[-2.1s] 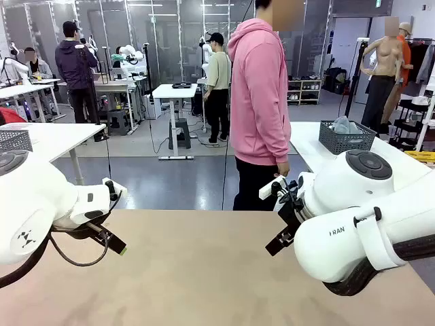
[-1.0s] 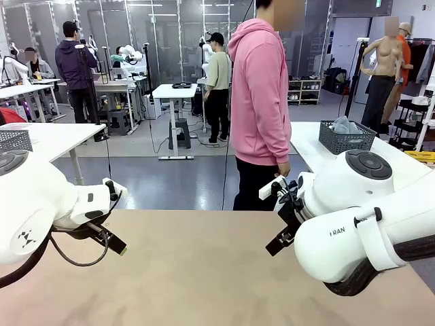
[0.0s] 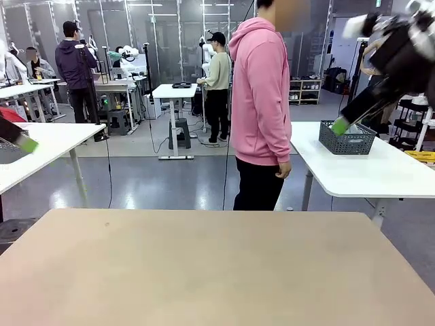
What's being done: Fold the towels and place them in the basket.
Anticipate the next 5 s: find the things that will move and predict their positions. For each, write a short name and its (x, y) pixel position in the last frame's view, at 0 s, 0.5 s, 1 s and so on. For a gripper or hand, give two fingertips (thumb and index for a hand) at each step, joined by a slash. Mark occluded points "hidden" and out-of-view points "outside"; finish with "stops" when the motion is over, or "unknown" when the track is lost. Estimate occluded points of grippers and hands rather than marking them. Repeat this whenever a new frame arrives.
dark gray perforated basket: (347, 137) (347, 137) (347, 137) (347, 137) (347, 137) (331, 129) (340, 98) (346, 93) (353, 88) (348, 126) (350, 157)
gray towel: (345, 130) (345, 130) (345, 130) (345, 130) (345, 130) hidden hidden hidden (323, 125) stops
hand on the left: (288, 175)/(281, 179) (290, 177)/(282, 180) (290, 182)/(282, 185) (316, 164)/(311, 169) (358, 132)/(358, 139) (342, 123)/(341, 130) (347, 92)/(349, 100) (351, 89)/(353, 96) (355, 87)/(358, 93) (354, 122)/(357, 130) (345, 152)/(348, 161)
hand on the right: outside outside outside outside outside outside outside outside (333, 75)/(338, 80) (335, 108)/(342, 111) (339, 134)/(348, 135)
robot's left gripper: (37, 150)/(12, 140) outside outside outside stops
robot's right gripper: (362, 119)/(335, 130) (424, 103)/(397, 112) outside/(425, 111) stops

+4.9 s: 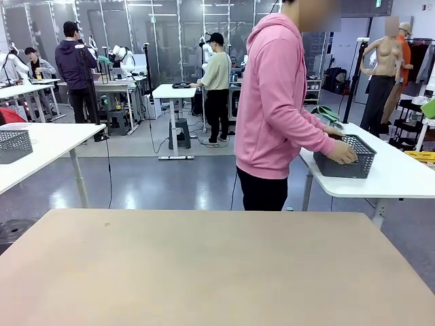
dark gray perforated basket: (345, 156) (370, 160) (395, 163) (400, 164) stops
green towel with white loop: (323, 116) (323, 116) (323, 116) (323, 116) (323, 116) (323, 116) (321, 107) (294, 135) (218, 171) (204, 187) (199, 223)
hand on the left: (353, 149)/(357, 159) (312, 163)/(312, 170) (271, 177)/(267, 181) (284, 183)/(277, 187) (297, 177)/(290, 182) (300, 165)/(296, 170) (295, 143)/(293, 150) (276, 126)/(279, 132) (204, 146)/(204, 154) (161, 154)/(162, 166) (144, 158)/(141, 172)
hand on the right: (336, 134)/(345, 135) (352, 136)/(360, 135) (368, 137)/(375, 134) (334, 138)/(341, 136) (312, 129)/(319, 128) (307, 113)/(313, 111) (314, 87)/(320, 84) (286, 105)/(292, 103) (237, 129)/(235, 135) (234, 141)/(234, 148) (251, 145)/(254, 152)

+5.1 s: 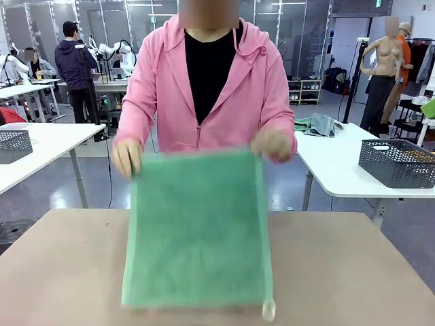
green towel with white loop: (198, 230) (194, 270) stops
hand on the left: (141, 159)/(137, 173) (156, 221)/(157, 237) (158, 211)/(155, 226) (179, 196)/(180, 203) (209, 199)/(206, 206) (242, 197)/(238, 202) (289, 181)/(283, 186) outside outside outside outside
hand on the right: (254, 145)/(258, 153) (245, 227)/(249, 240) (247, 202)/(254, 215) (255, 179)/(262, 183) (255, 173)/(260, 179) (272, 157)/(276, 161) (287, 134)/(294, 134) outside outside (313, 112)/(319, 111) (319, 96)/(325, 94)
robot's left gripper: outside outside outside outside outside (6, 159)/(3, 132) (46, 234)/(53, 199) (65, 262)/(76, 224) (65, 263)/(76, 225) (99, 287)/(114, 249) (120, 309)/(132, 274)
robot's right gripper: outside/(423, 112) outside/(423, 112) outside/(423, 112) outside/(423, 112) outside/(418, 116) (368, 156)/(358, 185) (313, 226)/(313, 267) (294, 239)/(294, 281) (294, 240)/(294, 281) (268, 266)/(268, 307) (256, 283)/(258, 324)

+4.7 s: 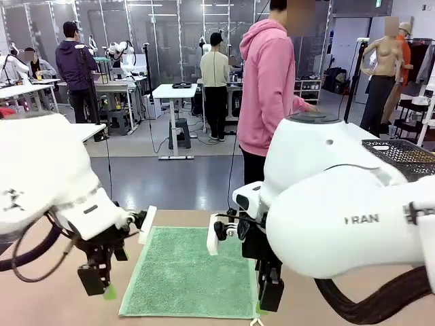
green towel with white loop: (194, 272) (194, 272) (194, 272) (194, 272) (194, 272) (194, 272) (194, 274) (193, 275) (192, 276) (190, 277) (188, 278)
beige towel: hidden (330, 97) (317, 103) (305, 112) (302, 124) (300, 136) (312, 141) (323, 146) (330, 149) stops
hand on the left: outside (304, 134)/(300, 142) (311, 113)/(309, 120) (313, 109)/(313, 116) (313, 121)/(311, 129) (316, 131)/(312, 138) (320, 137)/(317, 144) (323, 142)/(323, 149) (329, 144)/(330, 151) (339, 139)/(340, 146) (349, 135)/(349, 142)
hand on the right: (313, 112)/(319, 111) (322, 86)/(328, 82) (317, 76)/(322, 71) (310, 83)/(316, 79) outside outside outside outside outside outside outside
robot's left gripper: (110, 295)/(124, 259) (122, 313)/(133, 279) (119, 319)/(130, 286) outside/(127, 297) outside/(127, 302) outside/(127, 309) outside/(128, 312) (126, 325)/(127, 321) (126, 324)/(127, 321) (125, 301)/(126, 298) (121, 292)/(122, 289)
robot's right gripper: (261, 273)/(261, 314) (255, 290)/outside (256, 292)/outside (255, 296)/outside (255, 301)/outside (257, 307)/outside (256, 311)/outside (255, 316)/(255, 321) (255, 317)/(255, 321) (254, 303)/(254, 307) (253, 290)/(253, 295)

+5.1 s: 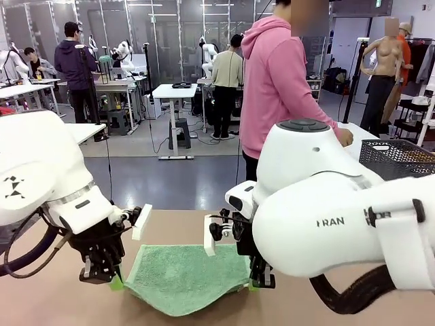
green towel with white loop: (187, 277) (187, 272) (187, 271) (190, 266) stops
robot's left gripper: (120, 289)/(121, 286) (122, 262)/(122, 260) (126, 249)/(127, 247) (133, 238)/(134, 237) (134, 238)/(135, 237) (138, 236)/(138, 235) (142, 238)/(142, 236) (141, 243)/(141, 238) (141, 246)/(143, 229) (141, 244)/(143, 224) (141, 245)/(143, 225)
robot's right gripper: (253, 287)/(253, 292) (246, 261)/(246, 264) (247, 249)/(247, 252) (251, 243)/(250, 245) (249, 242)/(249, 245) (247, 240)/(247, 242) (246, 242)/(246, 245) (247, 240)/(246, 248) (246, 232)/(245, 253) stops

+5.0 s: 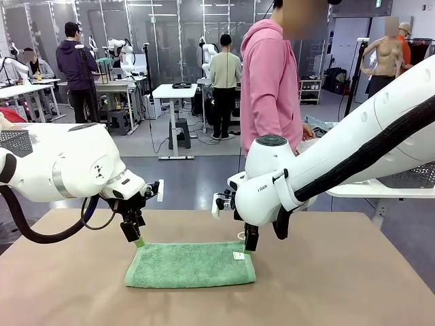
gray towel: (319, 127) (319, 127) (319, 127) (314, 119) (309, 112) (307, 118) (305, 128) (315, 129) (344, 115) (341, 122) (330, 135)
hand on the left: outside outside outside outside (319, 128)/(319, 136) (323, 124)/(322, 131) (327, 118)/(325, 126) (335, 108)/(334, 116) (351, 94)/(351, 102) (341, 108)/(340, 115) (324, 127)/(321, 135)
hand on the right: (308, 137)/(315, 136) (311, 135)/(318, 133) (315, 120)/(320, 115) (313, 105)/(319, 101) (311, 91)/(317, 87) outside outside outside (330, 86)/(334, 84) outside outside
robot's left gripper: (141, 245)/(143, 225) (141, 245)/(143, 225) (121, 227)/(122, 208) (75, 200)/(72, 184) outside outside outside stops
robot's right gripper: (248, 229)/(247, 252) (248, 229)/(247, 252) (269, 219)/(255, 241) (276, 230)/(250, 245) (278, 238)/(250, 248) (273, 244)/(245, 253) (275, 242)/(247, 251) (280, 247)/(252, 253) (266, 251)/(238, 254) (260, 258)/(237, 260) (250, 256)/(245, 257)

